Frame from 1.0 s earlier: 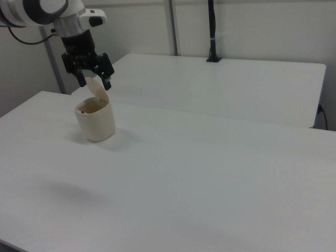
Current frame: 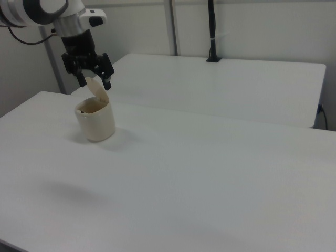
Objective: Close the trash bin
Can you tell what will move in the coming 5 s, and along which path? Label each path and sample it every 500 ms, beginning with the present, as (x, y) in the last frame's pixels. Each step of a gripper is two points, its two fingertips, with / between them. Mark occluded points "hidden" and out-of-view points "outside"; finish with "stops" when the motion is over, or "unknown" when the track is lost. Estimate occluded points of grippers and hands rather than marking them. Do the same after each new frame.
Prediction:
gripper: (108, 88)/(86, 86) (110, 90)/(87, 88) (113, 76)/(91, 75) (107, 69)/(94, 58) (106, 64)/(103, 54) (100, 64)/(100, 64) (94, 72)/(94, 72) (95, 77)/(95, 77) (95, 78)/(95, 78) (94, 81)/(94, 80) (92, 84)/(92, 84)

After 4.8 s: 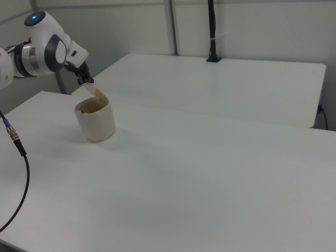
cream trash bin lid: (96, 92) (94, 97) (93, 101) (92, 105) stops
gripper: (92, 82)/(92, 82) (88, 90)/(88, 90) (84, 98)/(84, 98) (85, 108)/(85, 107) (85, 109)/(85, 109) (88, 95)/(88, 95) (88, 90)/(87, 90) (97, 81)/(97, 81) (109, 86)/(108, 85) (126, 92)/(104, 90) (118, 96)/(92, 96)

